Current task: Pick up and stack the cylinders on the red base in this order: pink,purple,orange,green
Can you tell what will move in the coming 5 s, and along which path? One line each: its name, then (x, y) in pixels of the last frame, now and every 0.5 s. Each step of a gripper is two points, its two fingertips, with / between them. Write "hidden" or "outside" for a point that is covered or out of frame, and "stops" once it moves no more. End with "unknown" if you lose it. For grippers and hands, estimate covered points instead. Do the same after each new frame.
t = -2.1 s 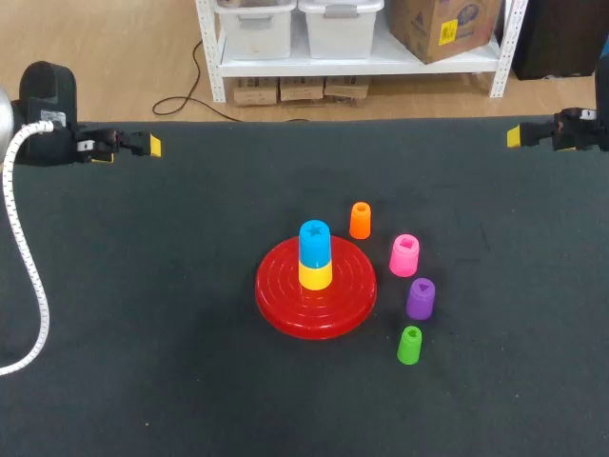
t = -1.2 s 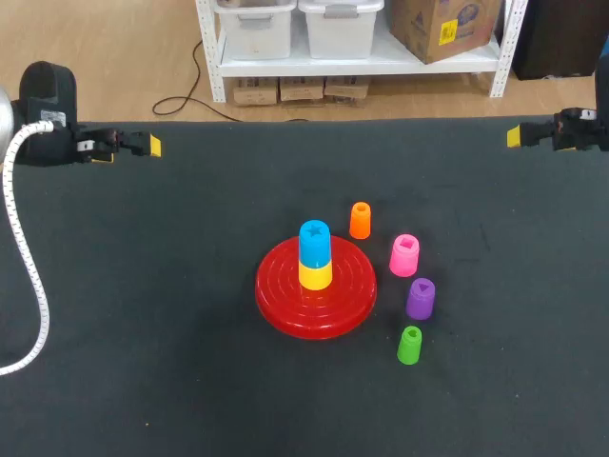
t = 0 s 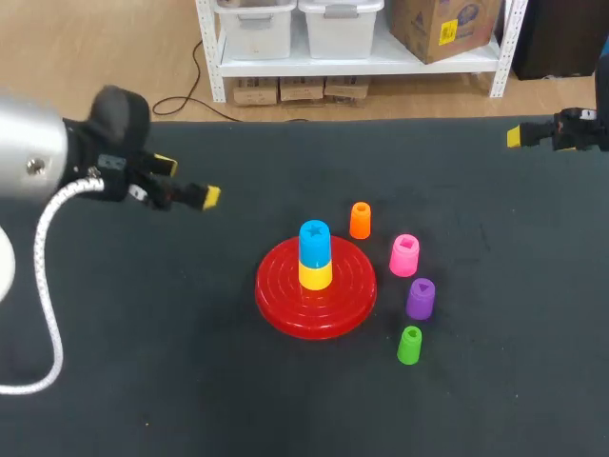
robot's left gripper: (174, 171)/(214, 197) (205, 197)/(226, 246) (235, 196)/(226, 253) (234, 196)/(224, 246) stops
robot's right gripper: (512, 141)/(555, 144) (512, 141)/(554, 144) (512, 141)/(554, 144) (512, 141)/(554, 144) (512, 141)/(554, 144) (512, 141)/(554, 144) (470, 125)/(514, 118) (398, 167)/(444, 147) (393, 204)/(438, 178) (398, 241)/(444, 216) (385, 245)/(431, 220)

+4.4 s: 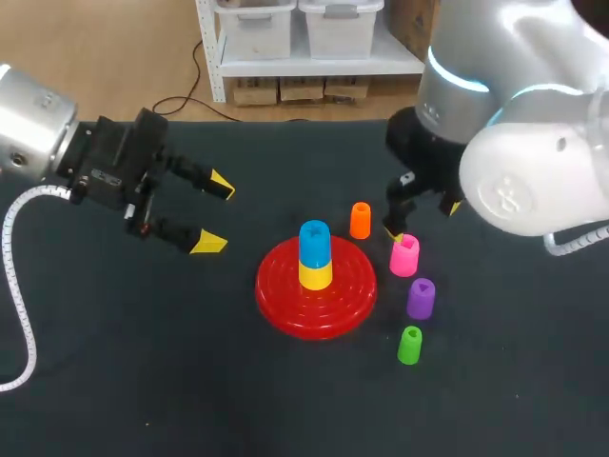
pink cylinder: (404, 256) (405, 256) (405, 256) (405, 255) (405, 255) (405, 256) (405, 257) (403, 258) (400, 237) (386, 191) (351, 185)
robot's right gripper: (398, 236)/(444, 211) (387, 243)/(433, 218) (382, 248)/(427, 223) (386, 252)/(430, 229) (397, 246)/(419, 235) (397, 247)/(416, 238) (396, 251)/(418, 240) (397, 252)/(415, 243) (395, 233)/(413, 223) (384, 181)/(402, 169) (346, 178)/(362, 164)

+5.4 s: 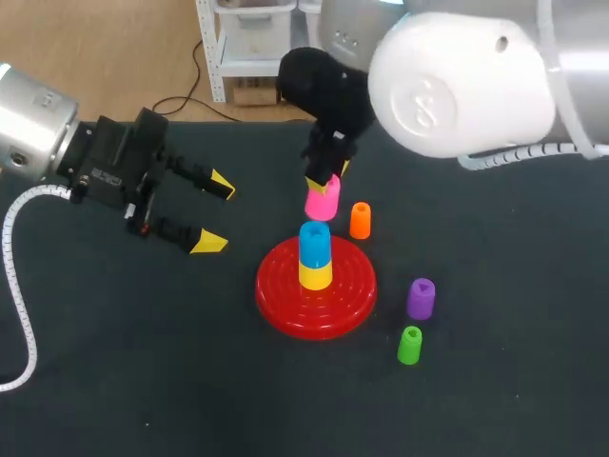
pink cylinder: (323, 197) (319, 207) (317, 215) (316, 219) stops
robot's right gripper: (320, 189)/(334, 175) (315, 200)/(328, 186) (314, 207)/(327, 192) (312, 209)/(325, 195) (309, 214)/(321, 199) (307, 223)/(319, 206) (299, 218)/(324, 189) (335, 201)/(377, 163) (371, 222)/(418, 191) (389, 255)/(443, 233) (386, 276)/(445, 261)

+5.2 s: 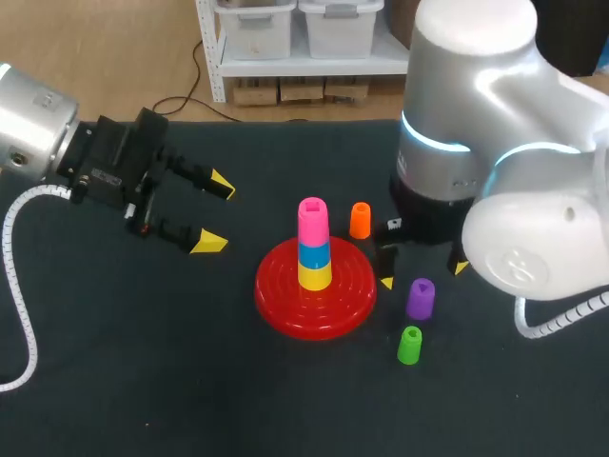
purple cylinder: (421, 299) (421, 299) (421, 299) (421, 299) (420, 290) (417, 266) (414, 243) (399, 205) (364, 161) (326, 176) (318, 184)
robot's right gripper: (392, 282)/(452, 270) (391, 290)/(452, 279) (398, 292)/(445, 285) (408, 291)/(437, 288) (411, 291)/(435, 288) (412, 290)/(433, 287) (415, 266)/(436, 262) (395, 192)/(416, 184) (356, 148)/(376, 137) (319, 169)/(337, 156) (306, 179)/(322, 165)

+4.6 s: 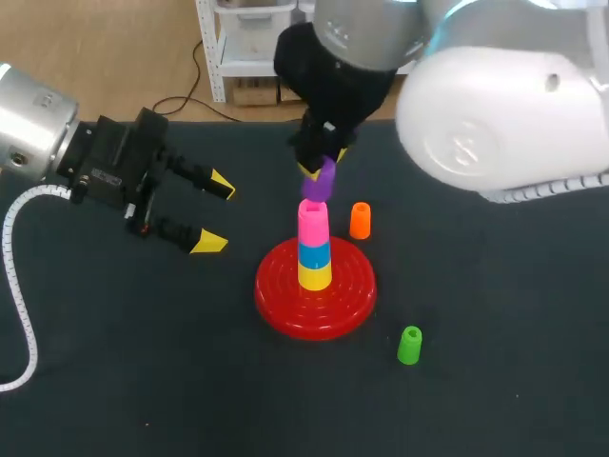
purple cylinder: (319, 179) (318, 185) (318, 191) (315, 197) (313, 196) (311, 197) (307, 196) (306, 198) (307, 204) (309, 201) (311, 198)
robot's right gripper: (313, 174)/(329, 161) (308, 178)/(323, 165) (313, 186)/(328, 172) (310, 192)/(324, 178) (308, 190)/(322, 176) (309, 195)/(322, 180) (300, 189)/(313, 174) (300, 194)/(312, 178) (301, 201)/(312, 186) (300, 201)/(312, 186) (285, 202)/(313, 165)

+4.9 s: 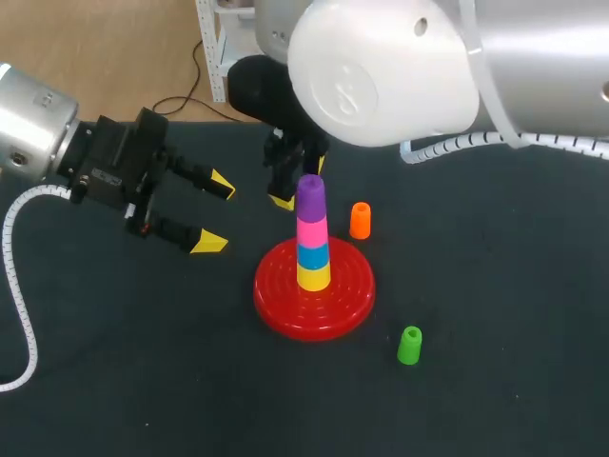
robot's right gripper: (288, 204)/(311, 173) (301, 191)/(338, 148) (343, 180)/(387, 142) (364, 189)/(408, 155) (358, 206)/(401, 180) (341, 221)/(381, 196) (344, 216)/(372, 198) (352, 216)/(372, 203) (355, 217)/(373, 205) stops

